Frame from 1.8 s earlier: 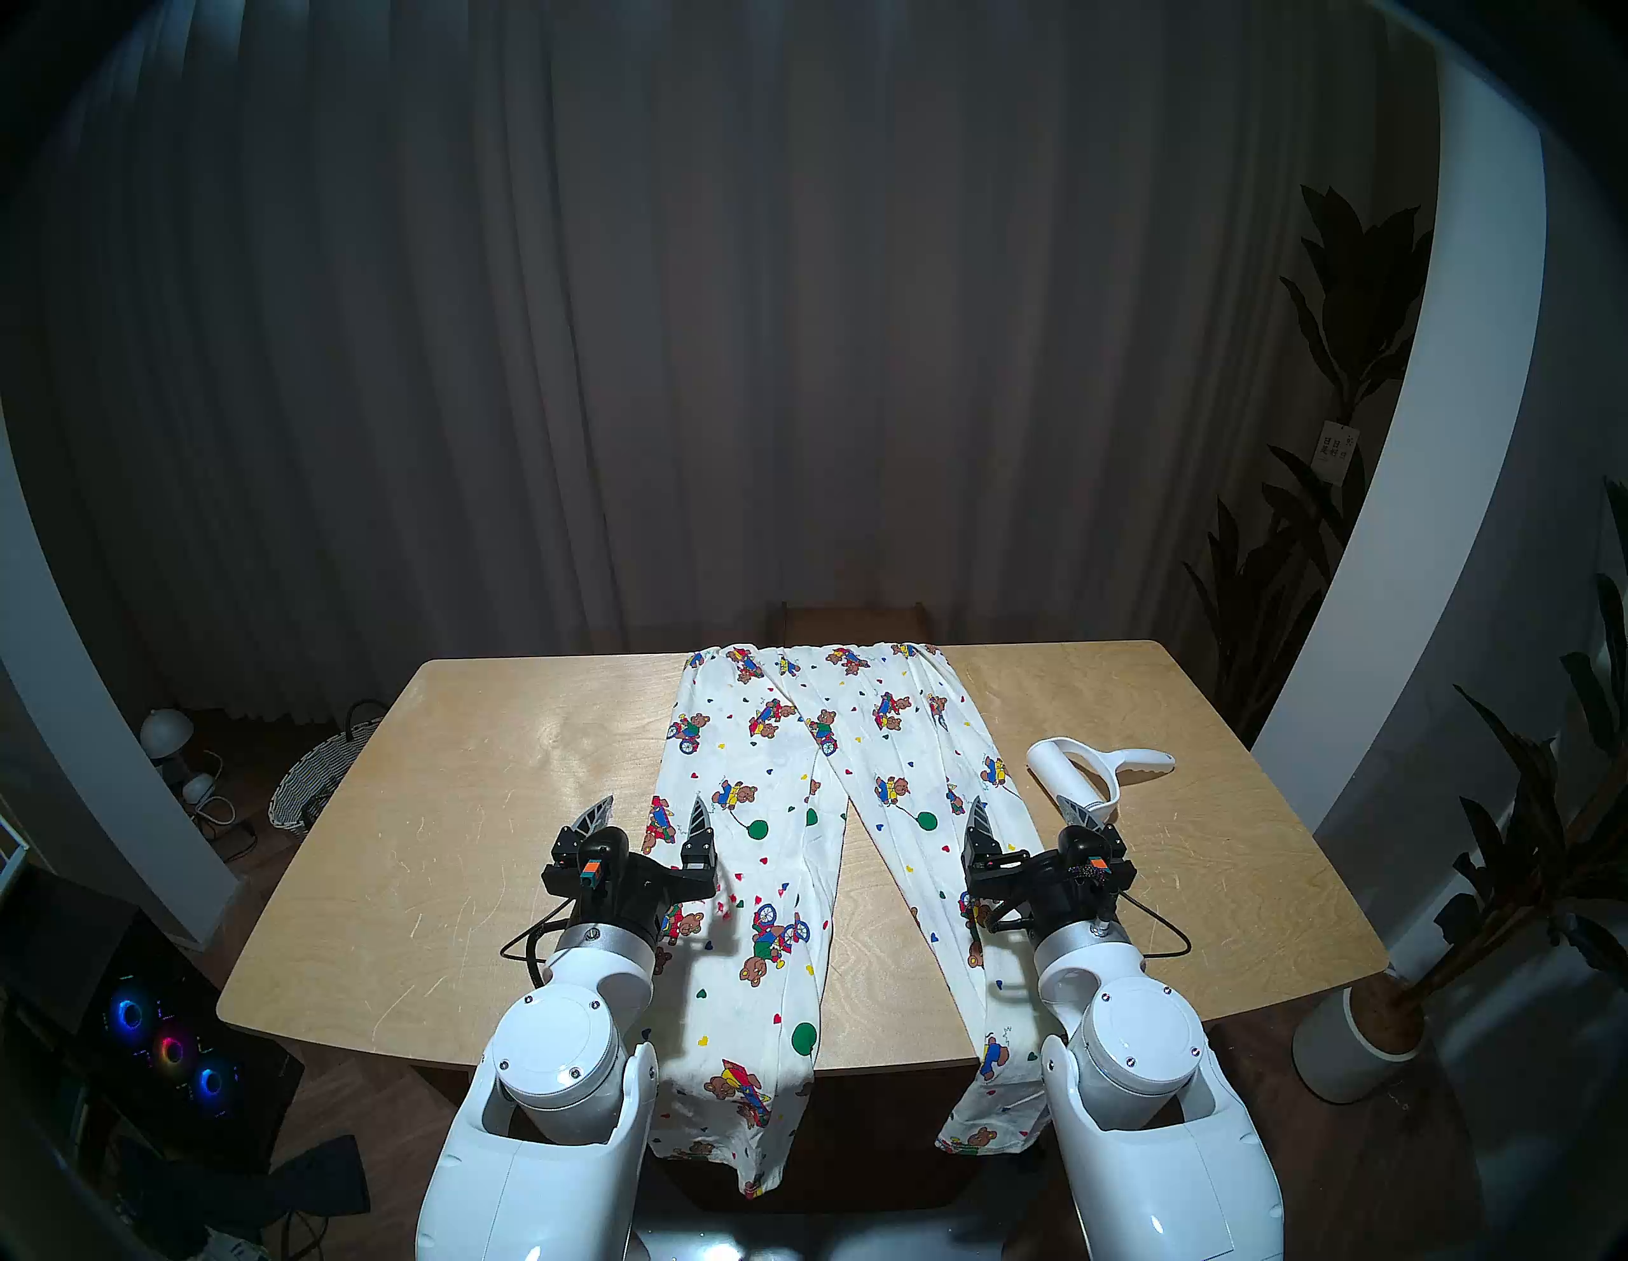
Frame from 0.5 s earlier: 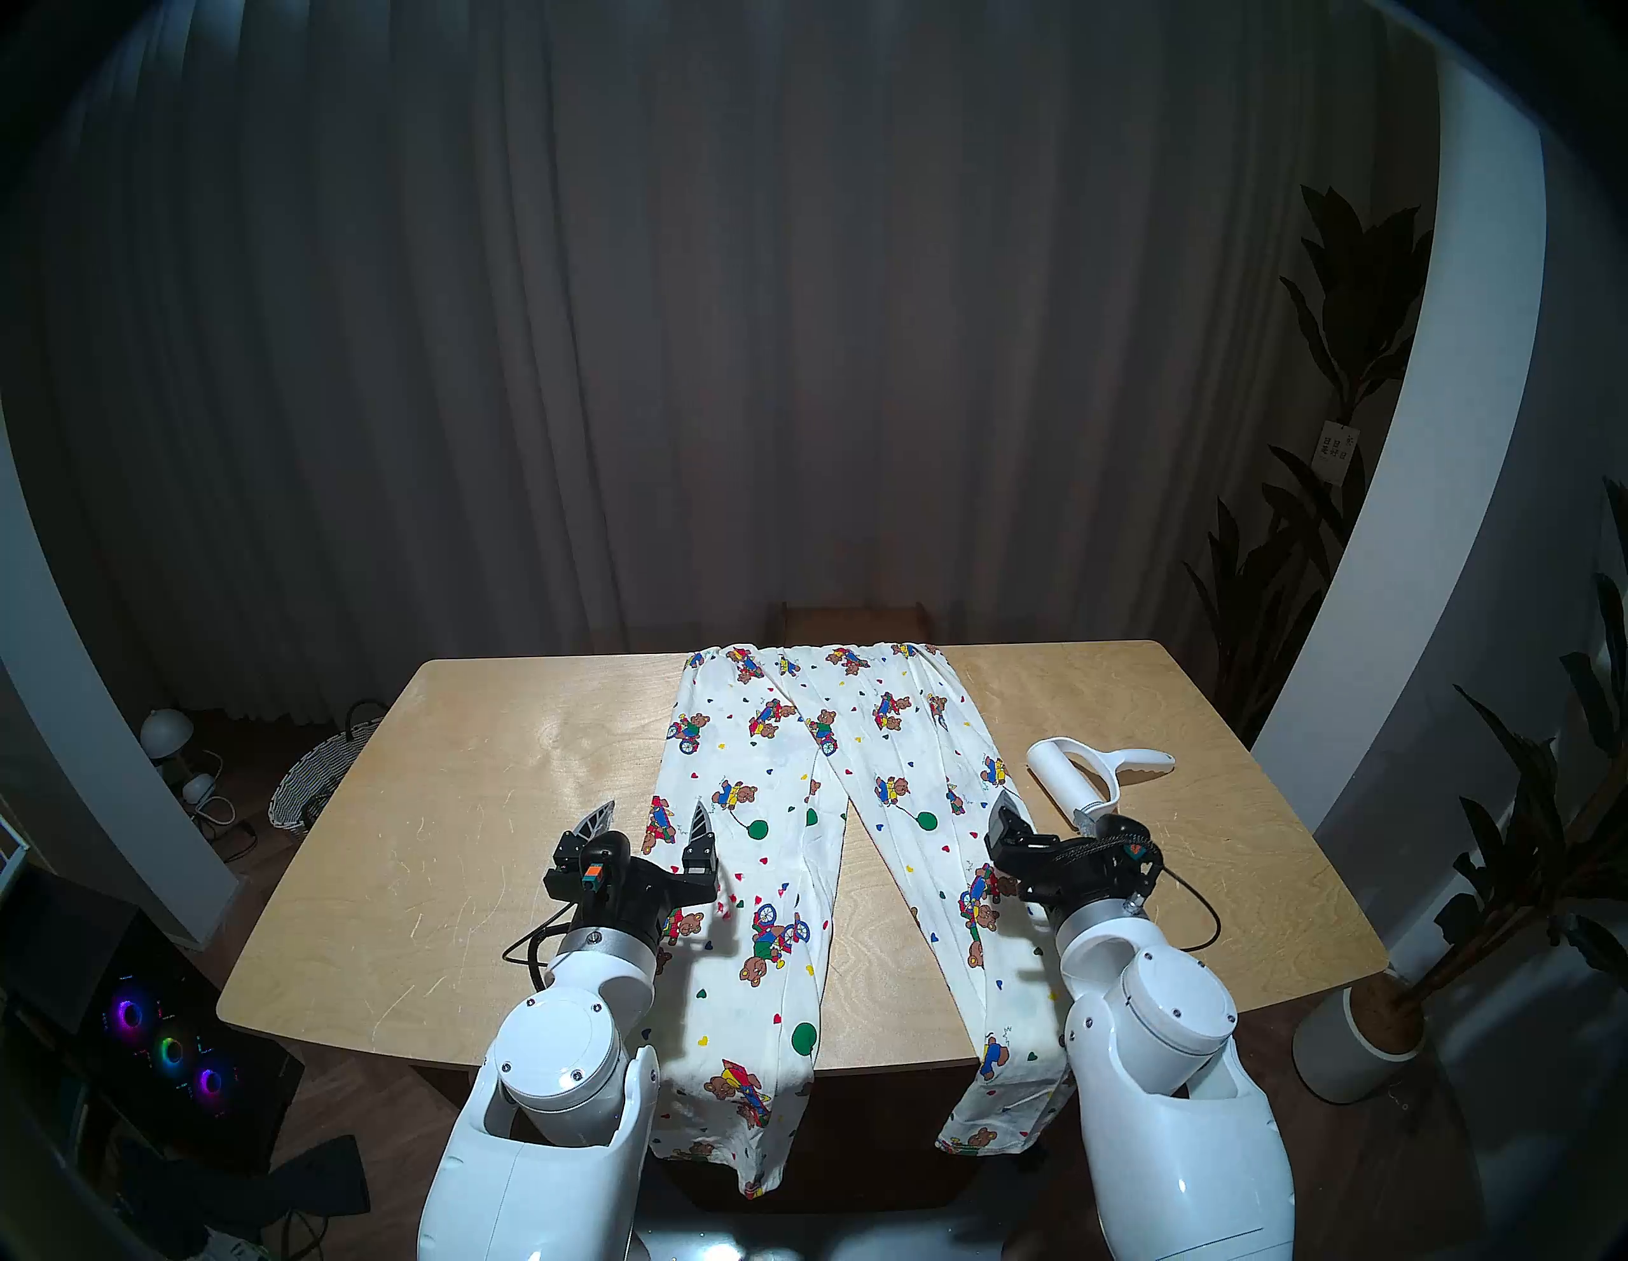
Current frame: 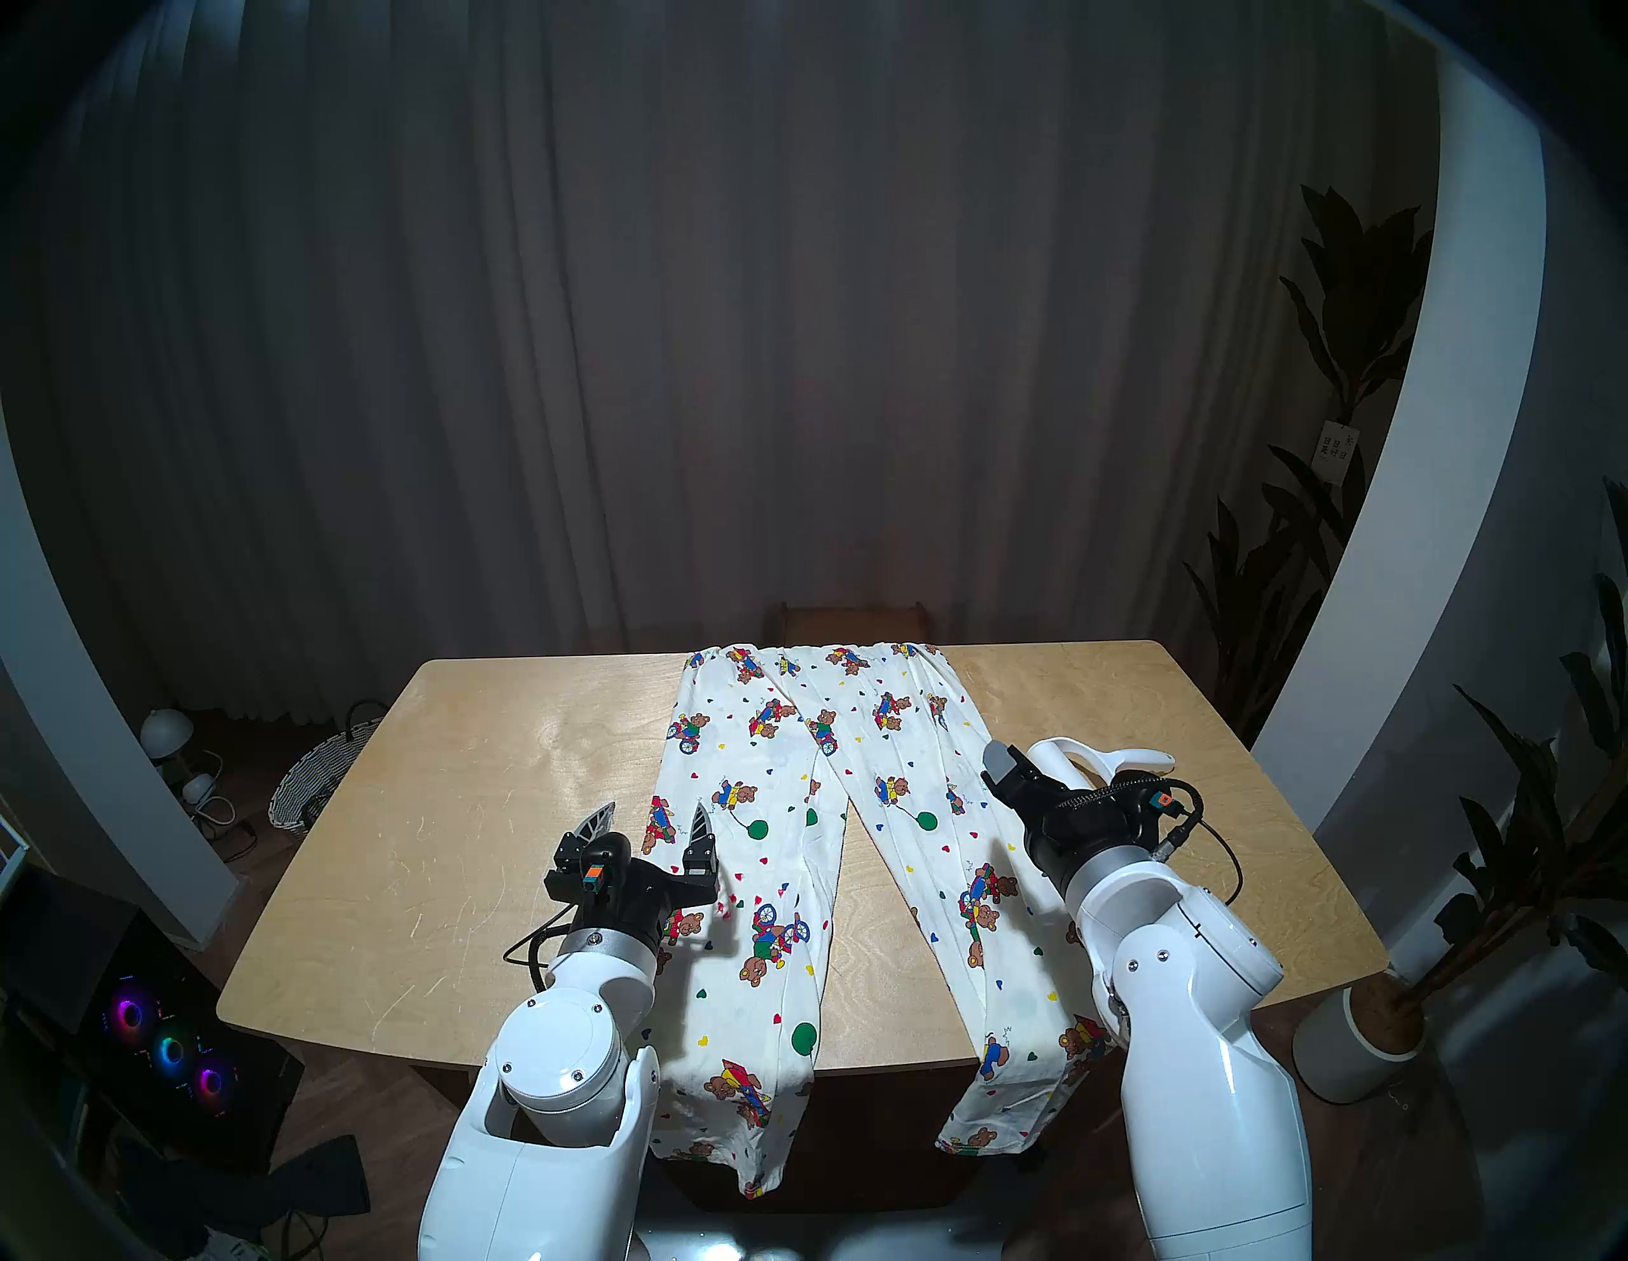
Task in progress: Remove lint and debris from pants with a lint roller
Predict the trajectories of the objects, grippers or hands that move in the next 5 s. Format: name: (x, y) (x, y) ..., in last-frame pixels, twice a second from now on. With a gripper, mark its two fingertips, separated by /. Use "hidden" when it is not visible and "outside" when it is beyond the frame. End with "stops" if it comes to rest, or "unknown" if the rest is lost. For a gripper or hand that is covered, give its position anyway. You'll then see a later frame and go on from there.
robot's right gripper: (1037, 785)/(989, 745) (1014, 806)/(977, 751) (1012, 806)/(986, 740) (1044, 796)/(1024, 722) (1064, 769)/(1065, 695) (1130, 785)/(1142, 714) (1150, 793)/(1166, 724) (1166, 777)/(1179, 708) (1170, 771)/(1197, 705) (1147, 766)/(1169, 702) (1132, 759)/(1149, 699)

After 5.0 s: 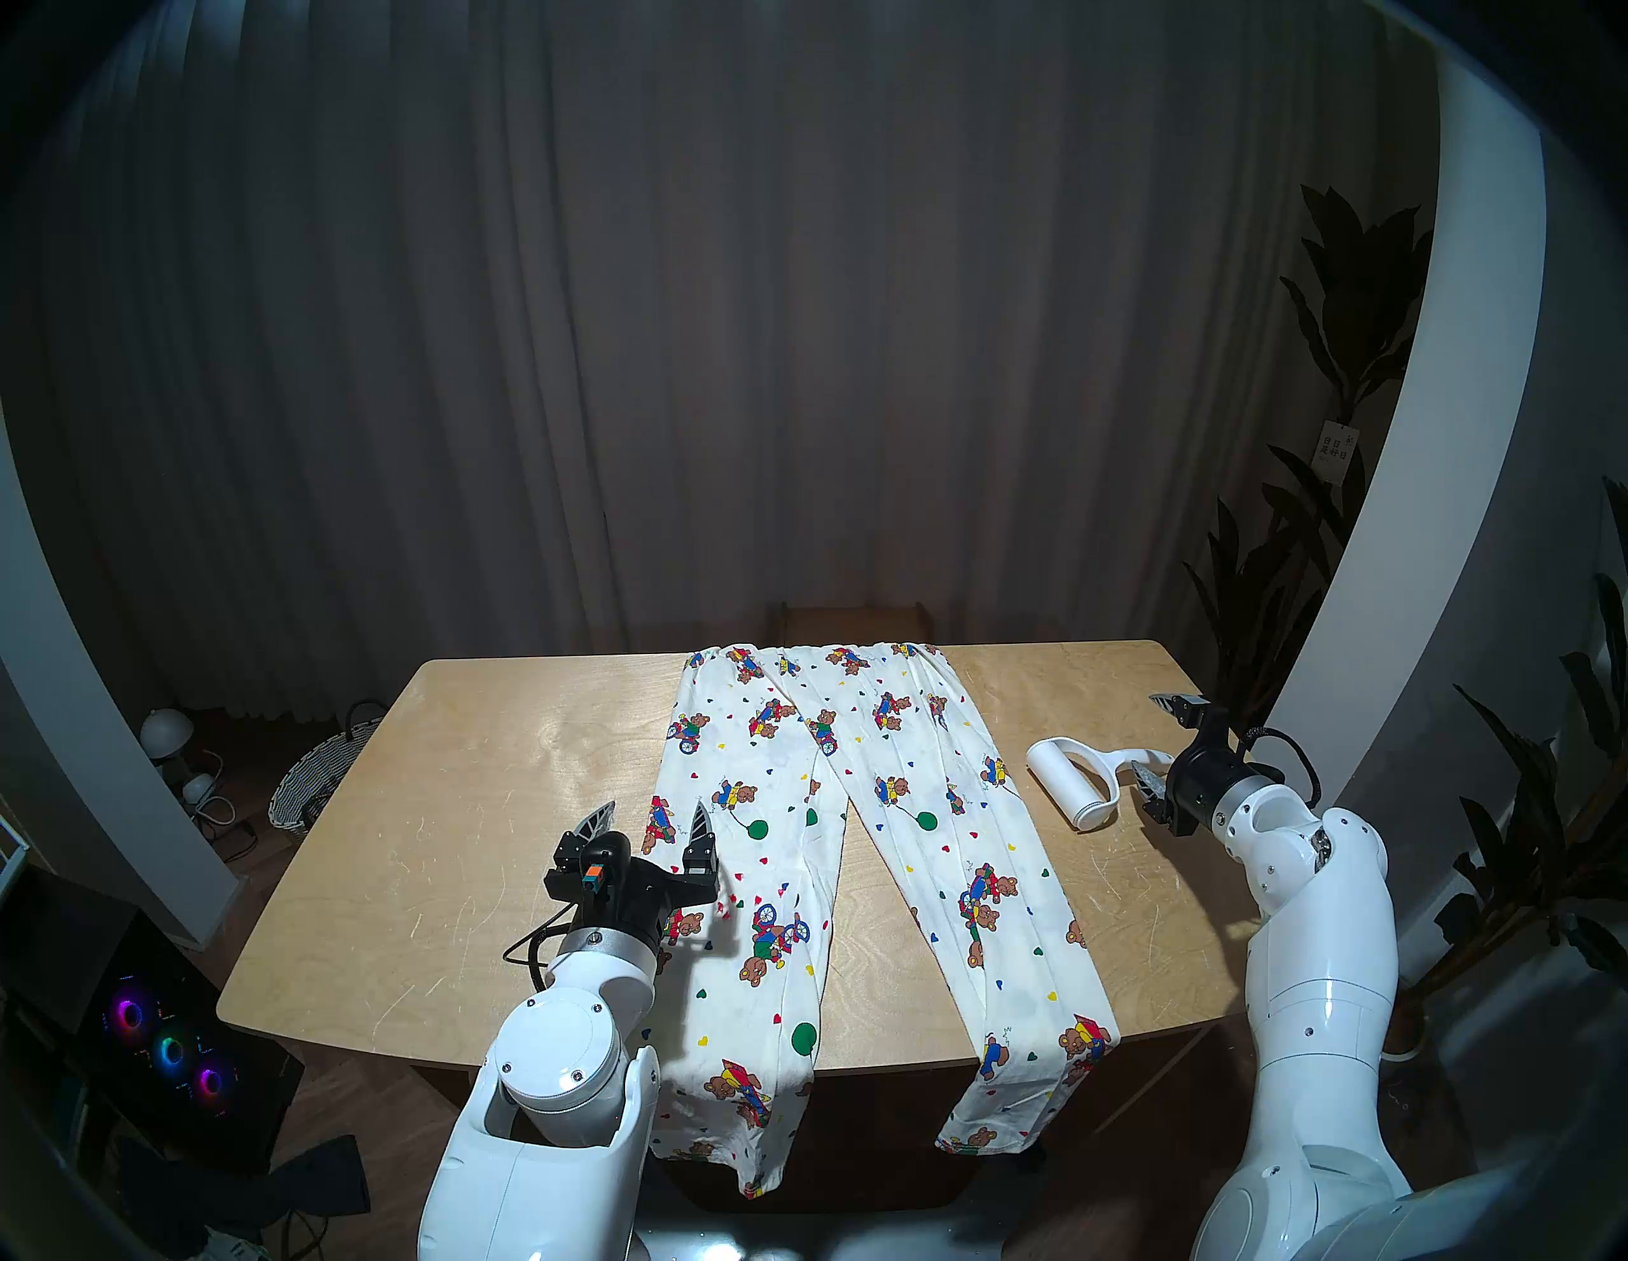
white lint roller: (1091, 775) (1091, 775) (1091, 775) (1091, 775) (1091, 775) (1089, 775) (1089, 775) (1087, 772) (1024, 774) (921, 779) (817, 785)
robot's left gripper: (619, 805)/(697, 807) (619, 805)/(697, 807) (619, 805)/(697, 807) (619, 805)/(697, 806) (619, 805)/(697, 806) (619, 805)/(697, 806) (619, 805)/(697, 807) (619, 805)/(697, 807) (619, 806)/(697, 808) (595, 807)/(673, 808) (501, 819)/(582, 825)
robot's right gripper: (1132, 759)/(1149, 699) (1150, 765)/(1167, 706) (1137, 784)/(1150, 726) (1128, 774)/(1138, 717) (1105, 761)/(1113, 706) (1094, 751)/(1098, 700) (1106, 757)/(1107, 721) (1114, 750)/(1116, 739) (1080, 699)/(1082, 692) (946, 678)/(948, 670) (832, 714)/(833, 706)

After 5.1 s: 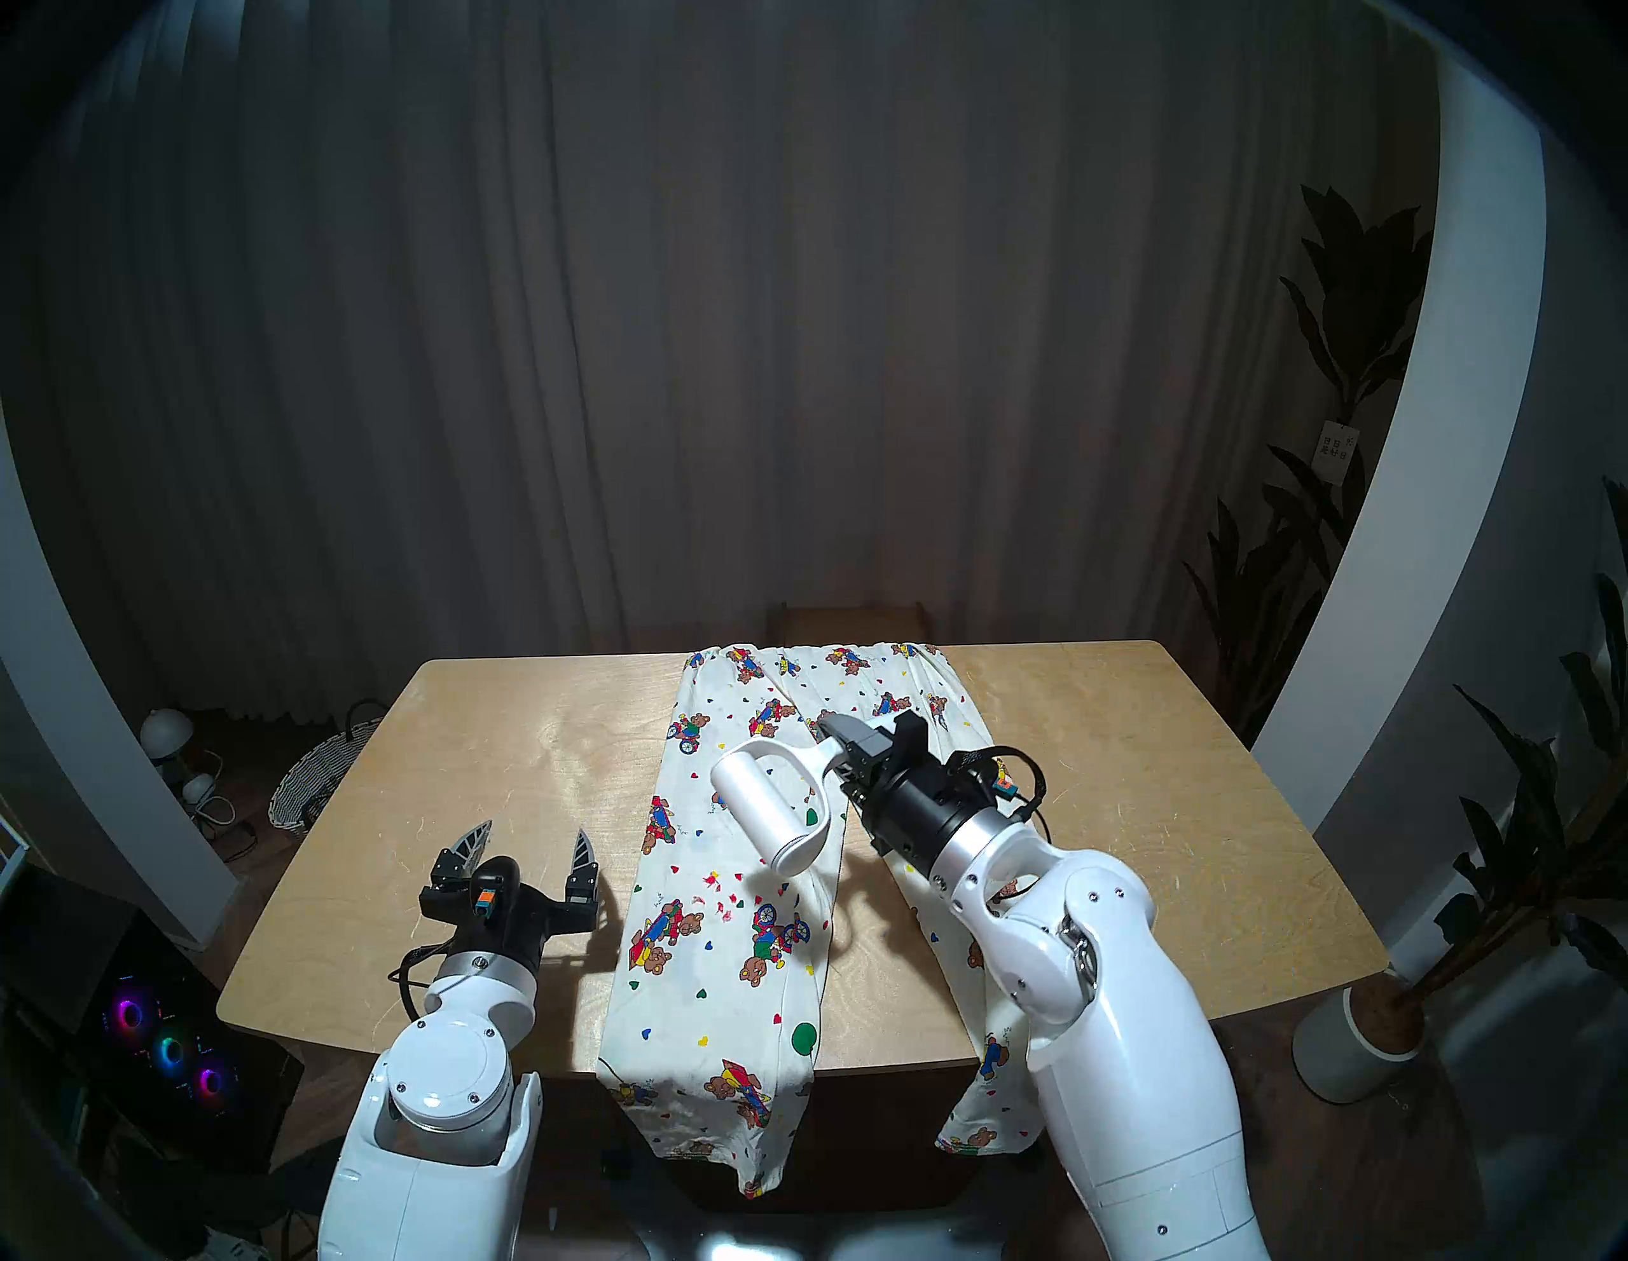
white lint roller: (796, 786) (768, 827) (741, 854) (722, 852) (714, 847) (715, 853) (723, 855) (728, 857) (735, 867) (745, 867) (777, 867)
robot's left gripper: (496, 824)/(577, 832) (501, 827)/(581, 847) (516, 829)/(593, 857) (547, 835)/(621, 865) (564, 842)/(637, 872) (575, 835)/(646, 868) (582, 829)/(651, 864) (587, 833)/(654, 869) stops
robot's right gripper: (816, 725)/(817, 717) (771, 788)/(770, 779) (758, 803)/(756, 796) (739, 793)/(737, 786) (733, 800)/(731, 793) (739, 805)/(737, 798) (748, 810)/(746, 803) (748, 822)/(746, 815) (758, 834)/(756, 827) (772, 837)/(769, 830) (800, 832)/(798, 825)

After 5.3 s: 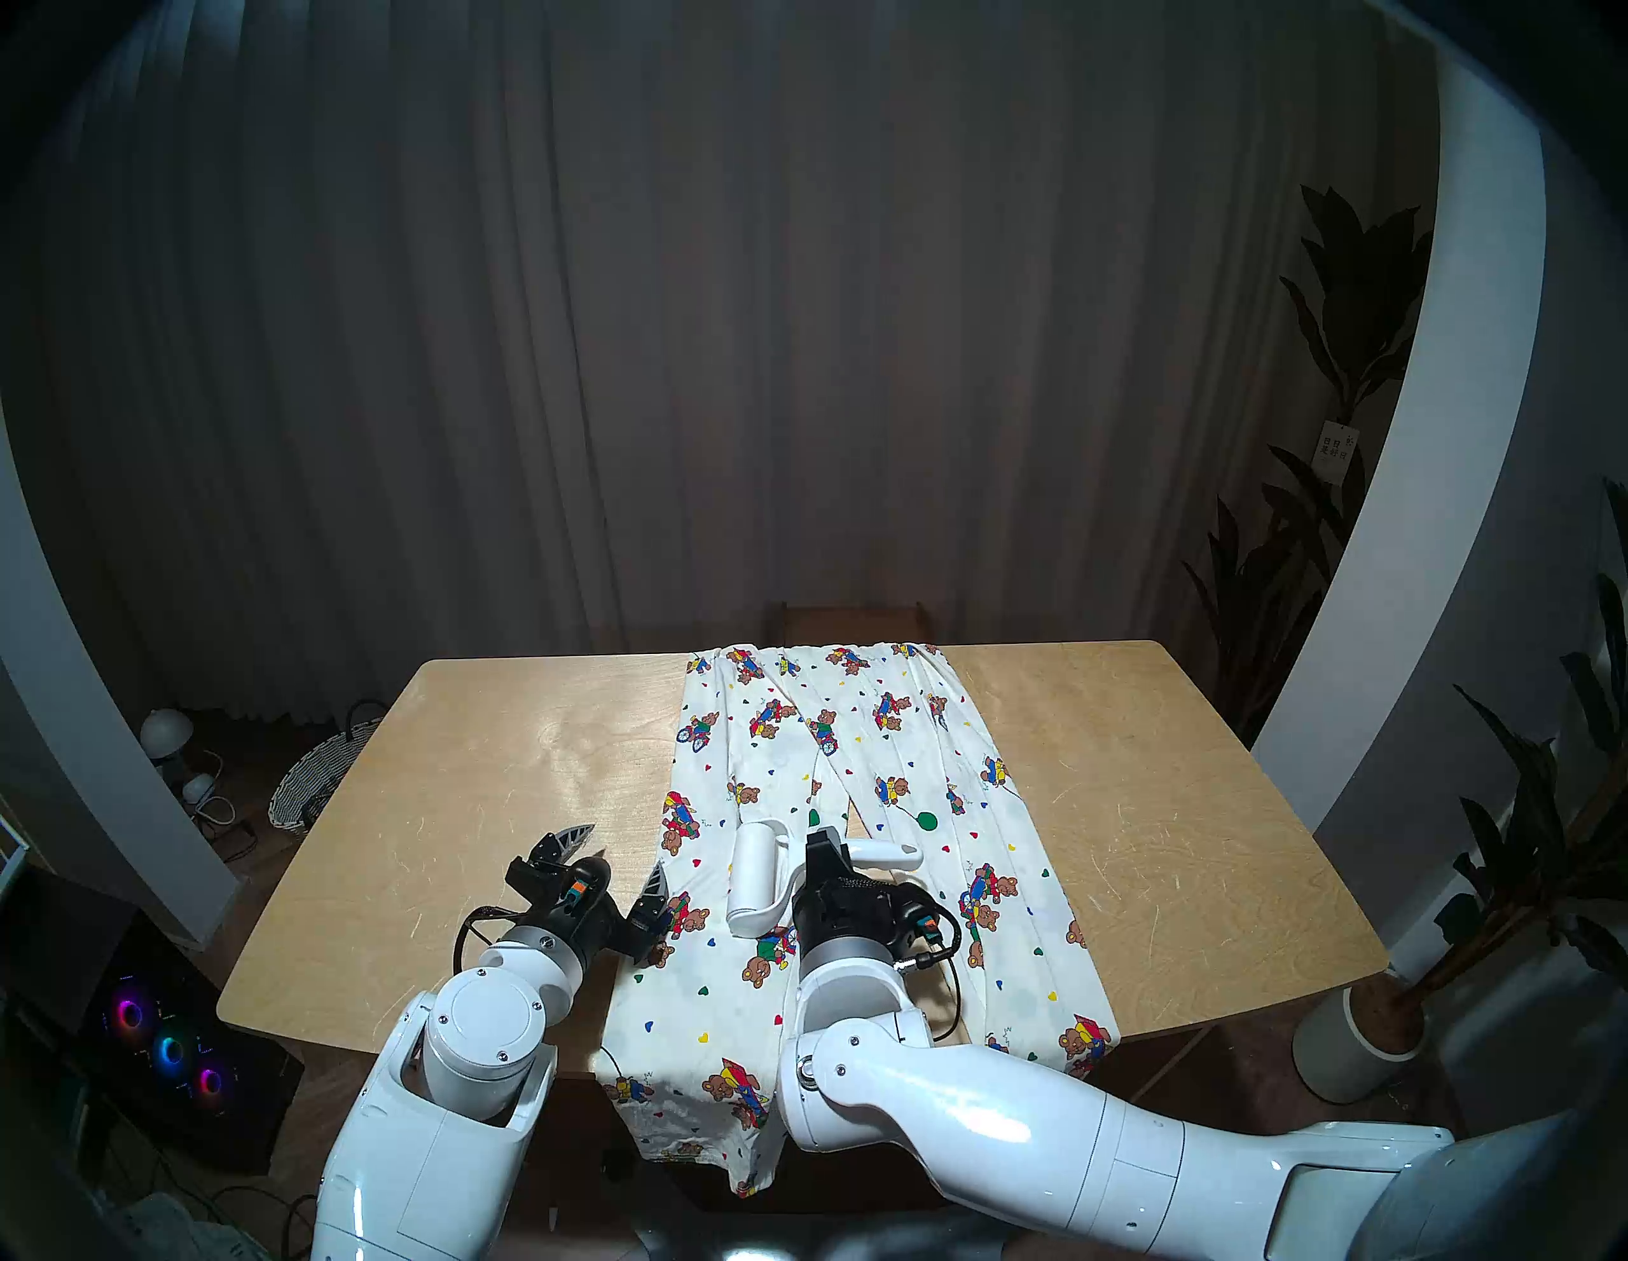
white lint roller: (796, 867) (842, 872) (891, 867) (920, 850) (905, 822) (892, 786) (878, 750) (964, 743) (1076, 745) (1131, 719) (1118, 736)
robot's left gripper: (596, 833)/(654, 867) (595, 835)/(654, 868) (594, 836)/(653, 868) (600, 835)/(658, 864) (598, 837)/(658, 863) (588, 840)/(648, 864) (567, 829)/(640, 837) (552, 733)/(624, 727) (628, 721)/(694, 713) (704, 726)/(769, 718) (714, 738)/(779, 728)
robot's right gripper: (826, 834)/(824, 826) (870, 837)/(867, 830) (920, 832)/(918, 825) (955, 809)/(954, 802) (895, 788)/(894, 782) (865, 727)/(865, 721) (888, 707)/(887, 701) (967, 699)/(968, 693) (1106, 727)/(1108, 721) (1165, 705)/(1167, 700) (1129, 725)/(1130, 719)

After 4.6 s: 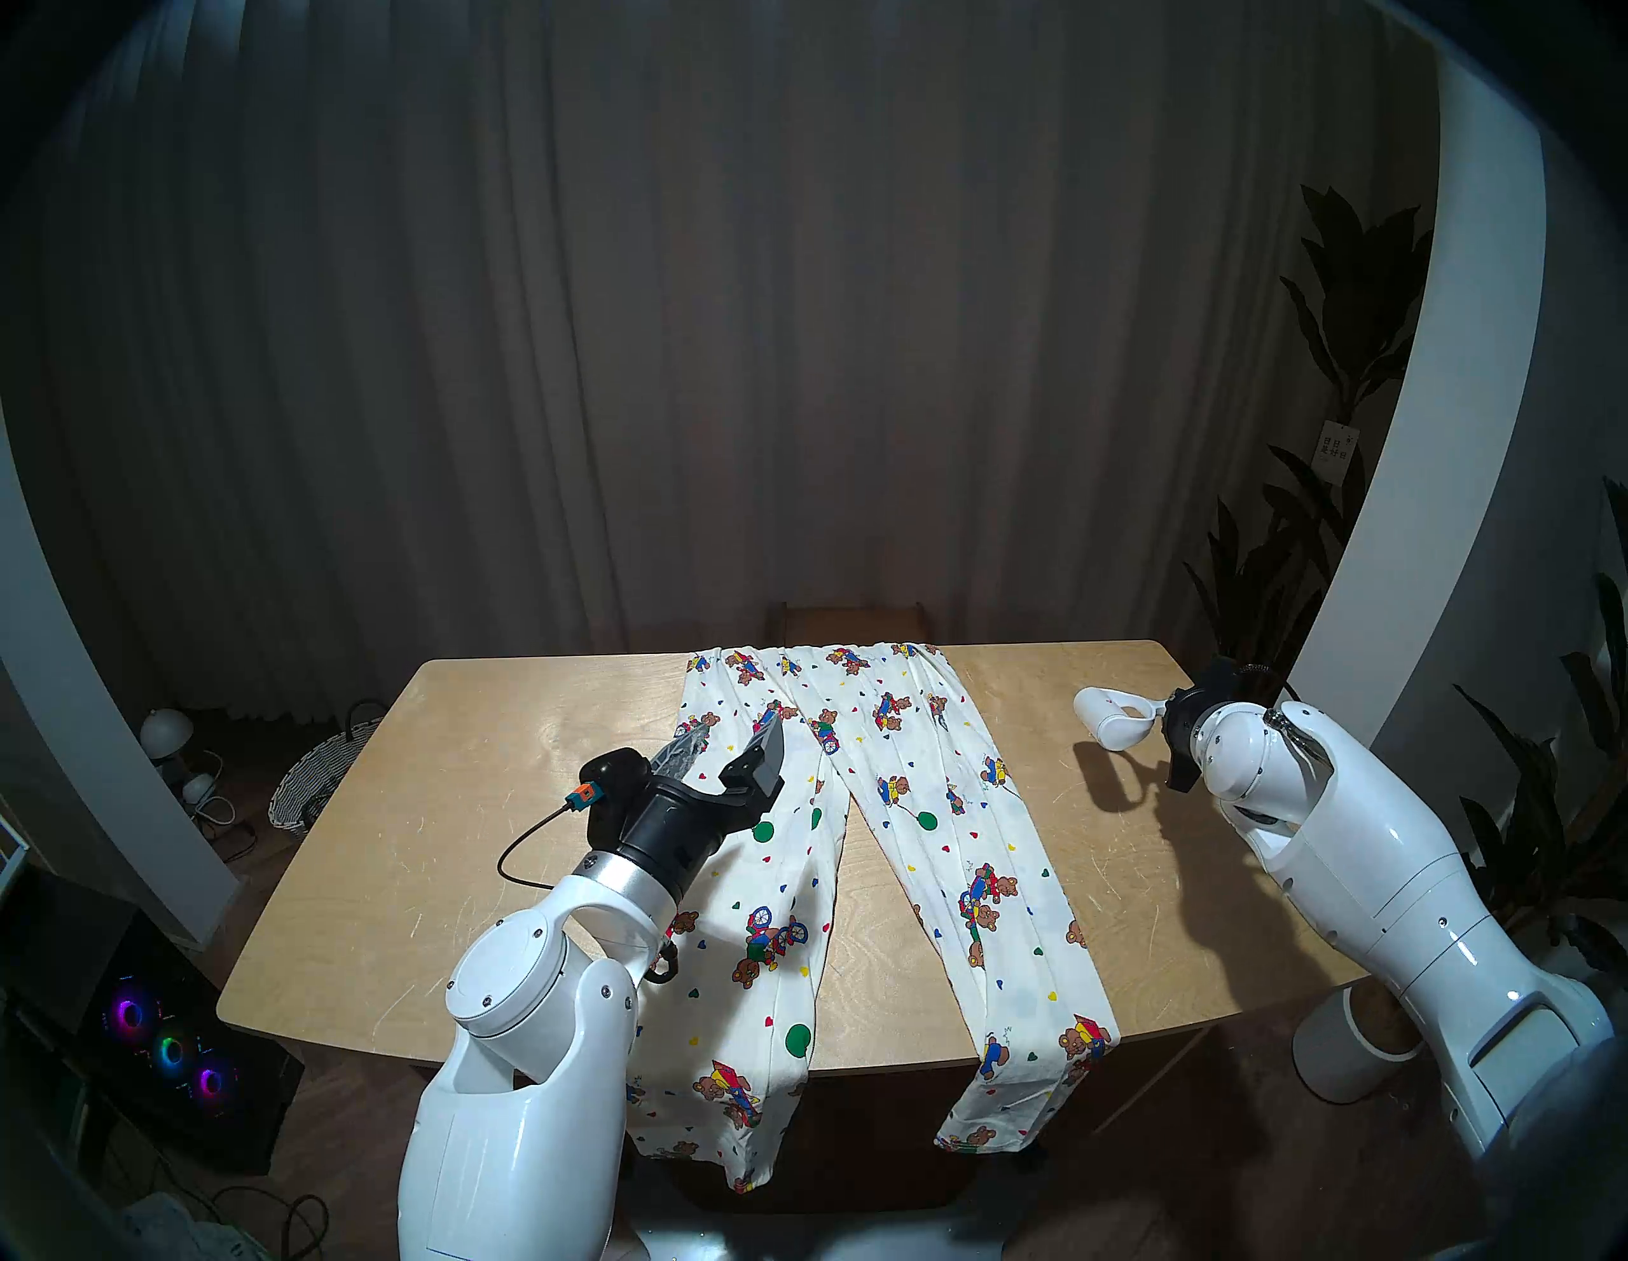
white lint roller: (1140, 714) (1112, 742) (1098, 759) (1098, 764) (1100, 767) (1110, 781) (1119, 791) (1124, 791) stops
robot's left gripper: (710, 729)/(775, 721) (712, 740)/(777, 729) (677, 737)/(734, 713) (673, 764)/(723, 730) (674, 767)/(722, 731) (678, 759)/(726, 724) (678, 760)/(724, 723) (671, 765)/(717, 727) (664, 771)/(710, 733) stops
robot's right gripper: (1165, 705)/(1167, 700) (1122, 729)/(1123, 723) (1101, 742)/(1101, 736) (1101, 732)/(1102, 727) (1105, 742)/(1106, 737) (1122, 757)/(1124, 752) (1137, 774)/(1139, 769) (1154, 766)/(1155, 761) (1151, 766)/(1152, 761) (1152, 807)/(1156, 755) (1191, 822)/(1188, 764)

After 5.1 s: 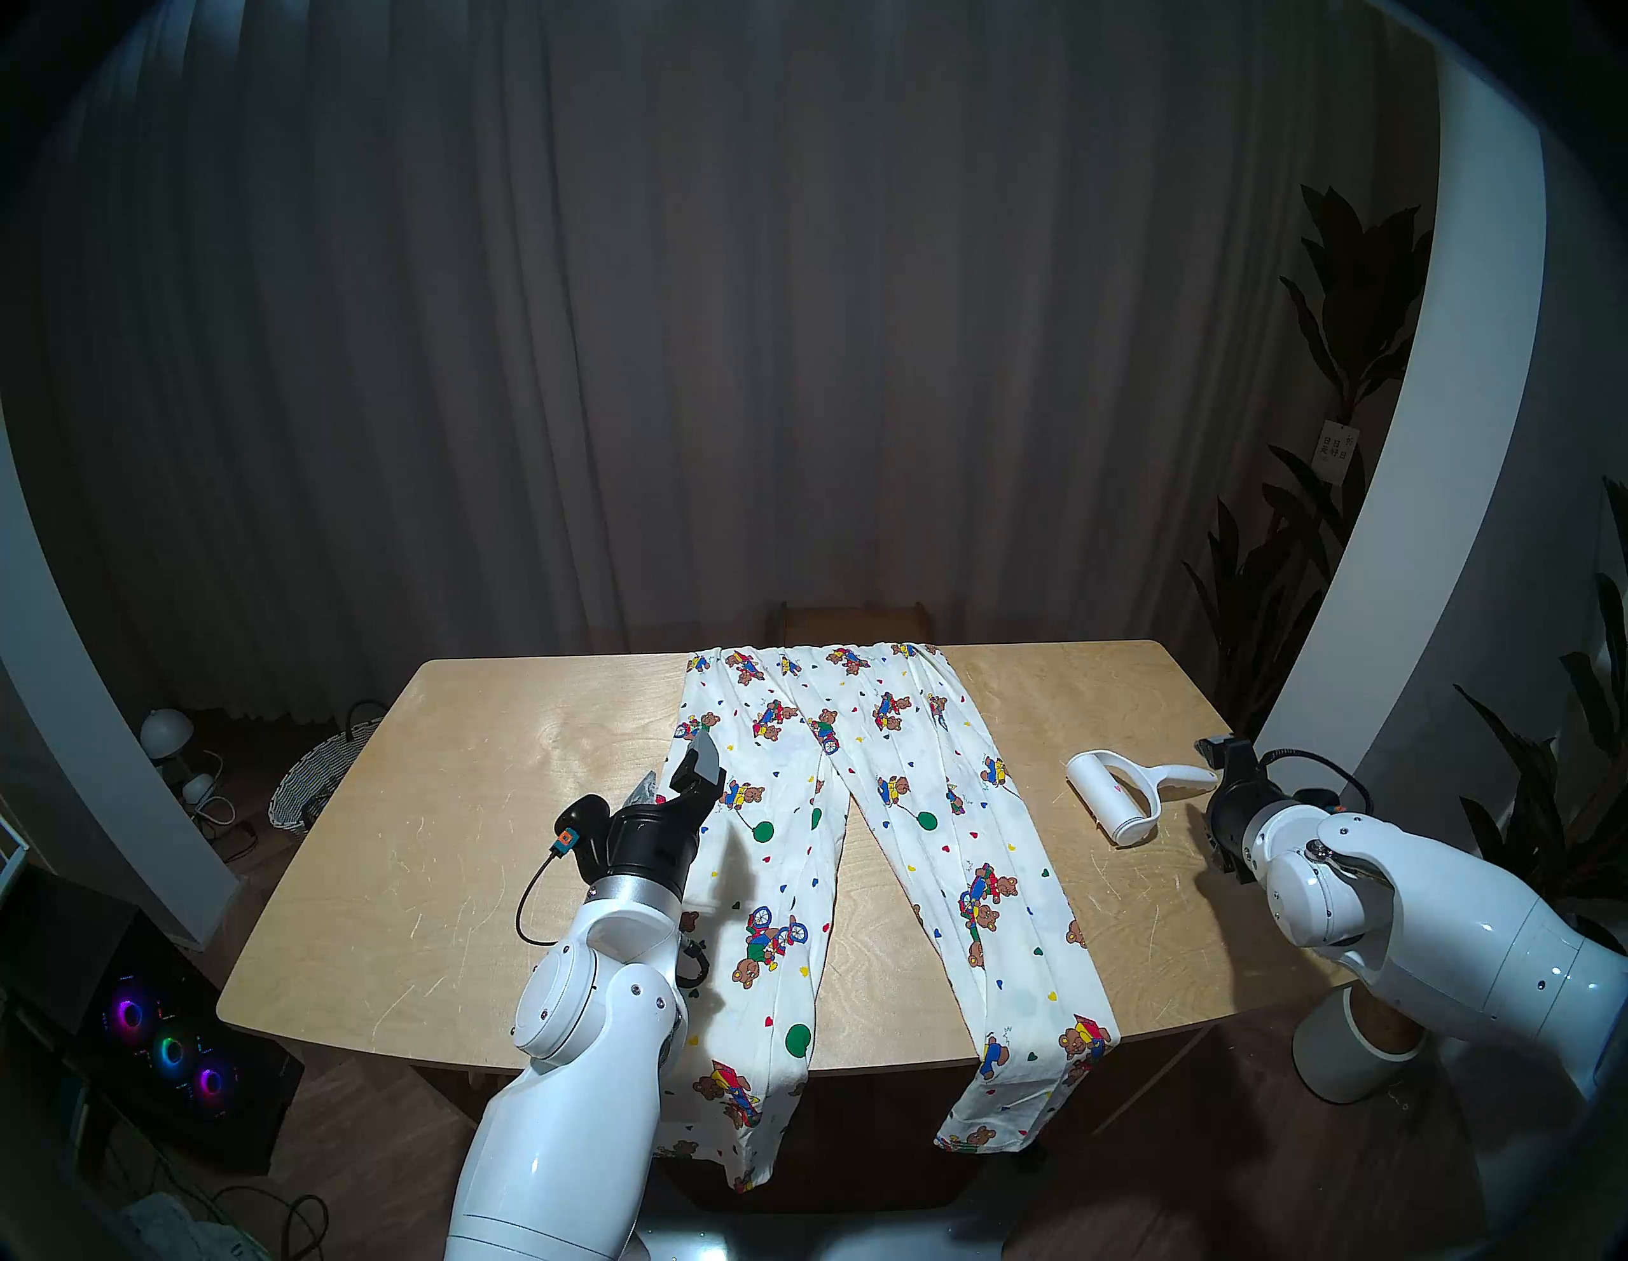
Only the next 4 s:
robot's left gripper: (658, 773)/(703, 735) (660, 769)/(708, 733) (613, 761)/(666, 729) (572, 756)/(629, 728) (554, 735)/(610, 709) (592, 727)/(648, 703) (602, 723)/(659, 695) (615, 708)/(672, 677) (617, 711)/(680, 686)
robot's right gripper: (1200, 805)/(1193, 746) (1193, 665)/(1168, 612) (1142, 637)/(1102, 602) (1097, 643)/(1044, 625) (1121, 644)/(1067, 615) (1125, 643)/(1070, 622) (1089, 647)/(1036, 639) (1089, 626)/(1039, 616) (1125, 676)/(1075, 660)

